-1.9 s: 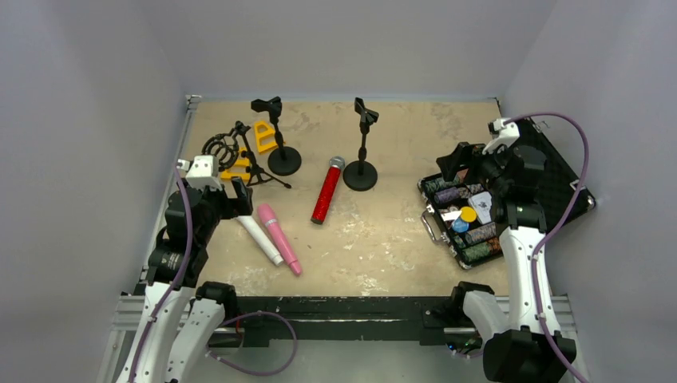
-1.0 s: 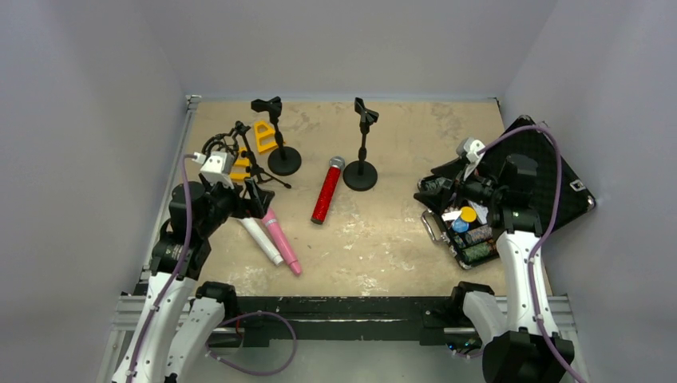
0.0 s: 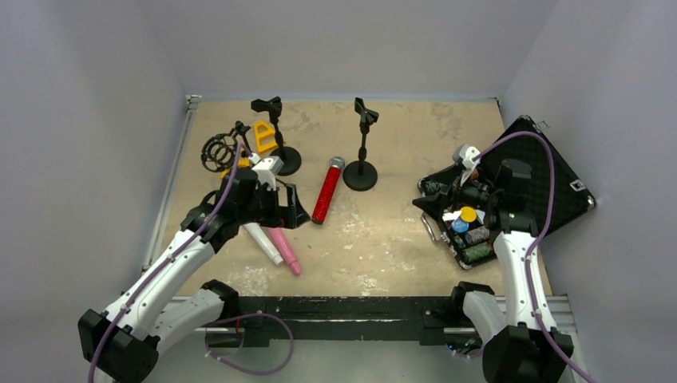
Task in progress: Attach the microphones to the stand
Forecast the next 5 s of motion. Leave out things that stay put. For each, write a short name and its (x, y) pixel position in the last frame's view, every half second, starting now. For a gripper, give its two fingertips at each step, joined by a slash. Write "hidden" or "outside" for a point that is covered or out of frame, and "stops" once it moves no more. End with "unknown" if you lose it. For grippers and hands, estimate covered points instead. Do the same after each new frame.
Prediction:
red microphone: (328, 190) (328, 190) (328, 190) (328, 190) (328, 190) (328, 190) (326, 190) (320, 186) (322, 182) (327, 179) (347, 174)
robot's left gripper: (283, 214)/(308, 217) (288, 205)/(317, 208) (304, 201)/(333, 206) (309, 207)/(331, 212) (311, 209)/(331, 213) (313, 209)/(330, 213) (316, 210)/(327, 212) (309, 212)/(320, 214) (309, 209)/(319, 214) (321, 204)/(328, 214) (339, 197)/(345, 207)
robot's right gripper: (413, 200)/(429, 176) (413, 200)/(429, 176) (413, 200)/(429, 176) (413, 200)/(429, 176) (413, 200)/(429, 176) (413, 200)/(429, 176) (413, 200)/(428, 177) (412, 204)/(425, 179) (410, 210)/(421, 184) (393, 200)/(397, 169) (370, 167)/(374, 138)

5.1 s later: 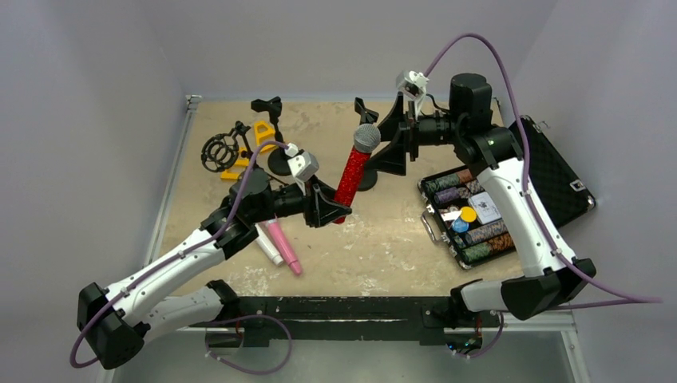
red microphone: (353, 172) (363, 176) (364, 176) (365, 182) (359, 183) (330, 190) (311, 197) (304, 203) stops
black round-base microphone stand: (362, 151) (362, 151) (362, 151) (362, 151) (362, 151) (362, 151) (362, 151) (362, 151) (362, 153) (364, 167) (363, 196)
robot's left gripper: (346, 198)/(351, 208) (355, 200)/(360, 211) (358, 196)/(365, 211) (371, 187)/(377, 201) (372, 194)/(375, 204) (333, 199)/(339, 210) (303, 206)/(311, 219) (294, 210)/(302, 222) stops
robot's right gripper: (364, 164)/(366, 139) (359, 174)/(357, 160) (359, 173)/(357, 164) (361, 177)/(357, 168) (360, 179)/(357, 170) (372, 179)/(373, 151) (366, 123)/(387, 102) (350, 103)/(367, 91) (349, 109)/(353, 105) (351, 142)/(353, 137) (353, 169)/(353, 164)

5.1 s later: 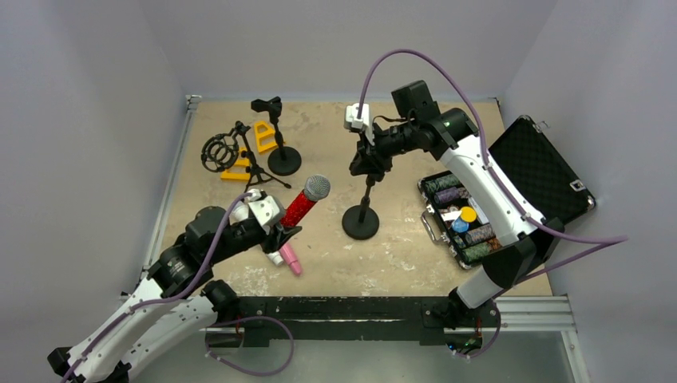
red microphone: (300, 207) (303, 211) (311, 205) (319, 201) (319, 201) (319, 201) (318, 202) (317, 202) (319, 199) (321, 194) (325, 186)
robot's left gripper: (293, 212)/(301, 225) (300, 217)/(308, 229) (312, 210)/(319, 223) (320, 205)/(327, 218) (322, 204)/(329, 217) (321, 205)/(328, 218) (320, 206)/(327, 218) (319, 206)/(326, 219) (319, 206)/(326, 218) (320, 199)/(328, 211) (324, 186)/(332, 198)
robot's right gripper: (353, 171)/(353, 165) (356, 186)/(355, 160) (370, 191)/(368, 157) (382, 201)/(377, 165) (380, 197)/(375, 161) (380, 196)/(375, 160) (378, 194)/(374, 160) (377, 192)/(373, 159) (371, 186)/(369, 156) (367, 186)/(366, 162) (367, 179)/(366, 172)

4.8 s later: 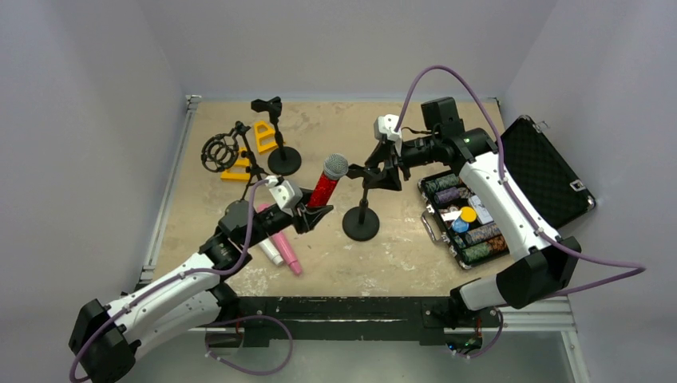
red microphone: (323, 190) (330, 177) (347, 174) (350, 173) (348, 172) (342, 178) stops
robot's left gripper: (324, 192)/(332, 204) (332, 177)/(340, 189) (352, 174)/(358, 186) (355, 174)/(361, 186) (353, 173)/(360, 185) (340, 168)/(355, 189) (323, 173)/(342, 201) (284, 177)/(310, 201) (269, 195)/(295, 220) stops
robot's right gripper: (367, 185)/(366, 164) (366, 181)/(365, 171) (367, 181)/(366, 170) (367, 185)/(365, 168) (366, 197)/(360, 167) (366, 197)/(361, 166) (368, 196)/(363, 164) (384, 200)/(381, 166) (388, 217)/(386, 183) (387, 220)/(385, 187) (384, 222)/(381, 189)

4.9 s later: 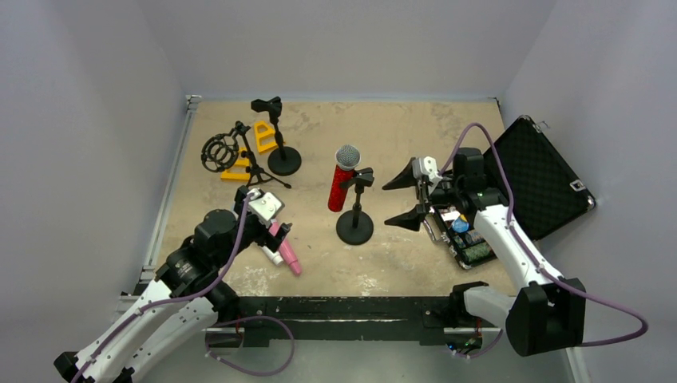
red microphone: (342, 178) (342, 178) (342, 178) (342, 178) (342, 178) (342, 178) (342, 178) (342, 178) (348, 155) (374, 107) (381, 82)
black round-base microphone stand: (357, 211) (357, 211) (357, 211) (357, 211) (357, 211) (357, 211) (357, 211) (357, 211) (364, 198) (385, 157) (391, 135)
robot's right gripper: (384, 221)/(382, 188) (377, 227)/(373, 195) (375, 227)/(371, 195) (372, 229)/(368, 197) (370, 231)/(366, 200) (368, 231)/(364, 201) (361, 210)/(358, 183) (353, 207)/(351, 193) (355, 192)/(354, 190) (383, 142)/(383, 141) (389, 118)/(389, 116)

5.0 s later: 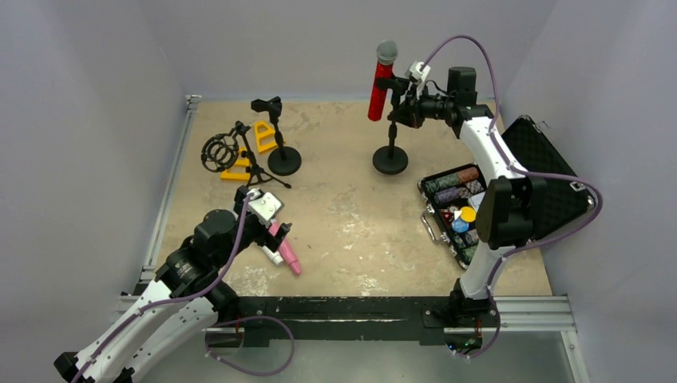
red microphone: (382, 80) (404, 82) (422, 85) (425, 90) stops
black round-base microphone stand: (391, 133) (408, 134) (422, 136) stops
robot's right gripper: (390, 116)/(391, 115) (416, 111)/(417, 110) (423, 123)/(427, 120) (423, 136)/(436, 126) (430, 144)/(450, 130) (437, 157)/(459, 142) (438, 171)/(460, 154) (428, 193)/(446, 172) (404, 211)/(413, 184) (402, 218)/(411, 187) (408, 211)/(420, 182)

